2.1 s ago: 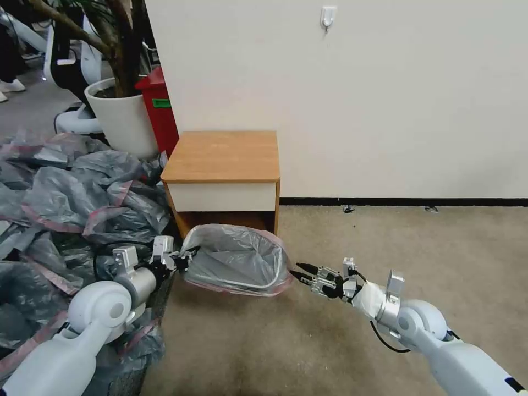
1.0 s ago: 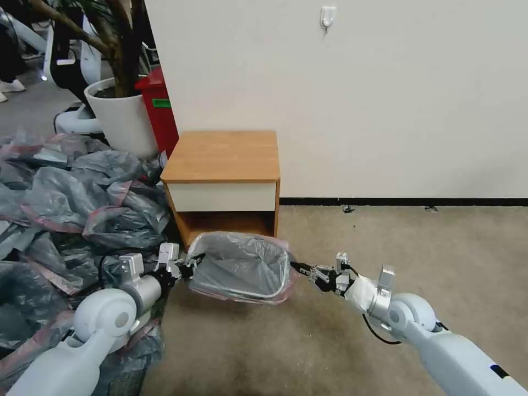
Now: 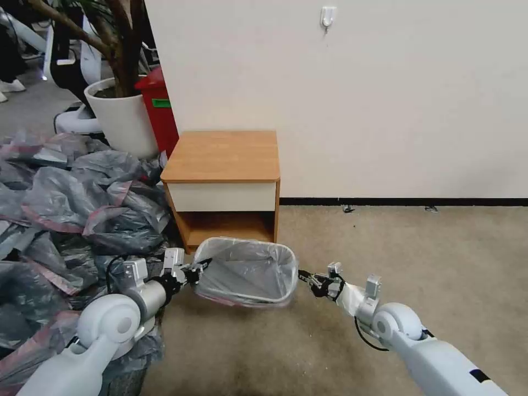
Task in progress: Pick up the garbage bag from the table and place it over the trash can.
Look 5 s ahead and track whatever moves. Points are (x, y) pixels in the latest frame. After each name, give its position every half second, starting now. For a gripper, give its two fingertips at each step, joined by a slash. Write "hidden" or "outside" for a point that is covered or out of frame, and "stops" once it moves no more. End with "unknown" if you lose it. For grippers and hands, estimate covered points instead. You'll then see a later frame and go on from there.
gray garbage bag with pink drawstring: (246, 272) (242, 263) (238, 254) (233, 249) (230, 247) (236, 250) (249, 261) (257, 266) (264, 269) (273, 271) (278, 276)
pale green trash can: (246, 272) (242, 264) (237, 255) (234, 250) (231, 248) (236, 251) (249, 262) (257, 267) (264, 270) (273, 272) (278, 277)
robot's left gripper: (210, 260)/(211, 260) (209, 257)/(210, 257) (201, 246)/(202, 246) (197, 238)/(197, 238) (193, 240)/(194, 240) (197, 240)/(198, 240) (214, 249)/(215, 250) (224, 249)/(225, 250) (227, 252)/(228, 252) (234, 254)/(235, 254) (240, 257)/(241, 257)
robot's right gripper: (294, 270)/(294, 270) (297, 272)/(297, 272) (314, 261)/(311, 262) (313, 256)/(303, 263) (319, 219)/(305, 228) (279, 234)/(274, 239) (262, 256)/(262, 256) (266, 262)/(266, 262) (269, 267)/(269, 267) (270, 270)/(270, 270) (274, 271)/(274, 271)

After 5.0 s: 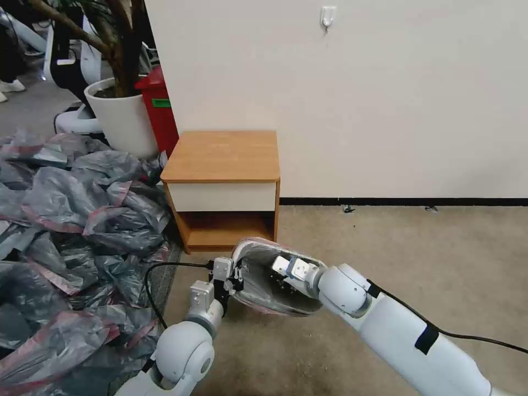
gray garbage bag with pink drawstring: (278, 276) (281, 277) (283, 277) (283, 277) (282, 276) (280, 274) (276, 270) (271, 269) (267, 276) (264, 285) (264, 289)
pale green trash can: (278, 277) (281, 278) (283, 278) (283, 278) (282, 276) (280, 275) (276, 271) (271, 272) (268, 282) (264, 293) (264, 297)
robot's left gripper: (240, 257)/(241, 257) (243, 258)/(244, 258) (244, 258)/(245, 258) (244, 258)/(246, 258) (246, 260)/(247, 260) (242, 257)/(243, 257) (238, 253)/(239, 253) (231, 257)/(232, 257) (229, 277)/(230, 277) (223, 287)/(224, 287) (220, 291)/(230, 288)
robot's right gripper: (274, 271)/(274, 271) (275, 275)/(275, 275) (273, 275)/(273, 275) (275, 277)/(275, 277) (277, 276)/(277, 276) (275, 274)/(275, 274) (274, 269)/(274, 269) (303, 227)/(303, 228) (349, 198)/(334, 203) (363, 203)/(325, 214) (366, 203)/(324, 215)

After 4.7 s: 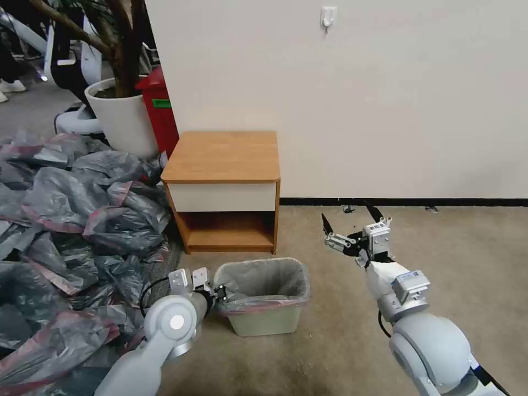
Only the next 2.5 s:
robot's left gripper: (223, 290)/(225, 289) (215, 291)/(233, 285) (201, 271)/(232, 265) (182, 252)/(217, 253) (141, 250)/(183, 249) (139, 255)/(180, 253)
robot's right gripper: (366, 203)/(324, 215) (366, 203)/(324, 215) (376, 203)/(334, 211) (392, 216)/(348, 220) (378, 231)/(338, 239) (377, 236)/(338, 243)

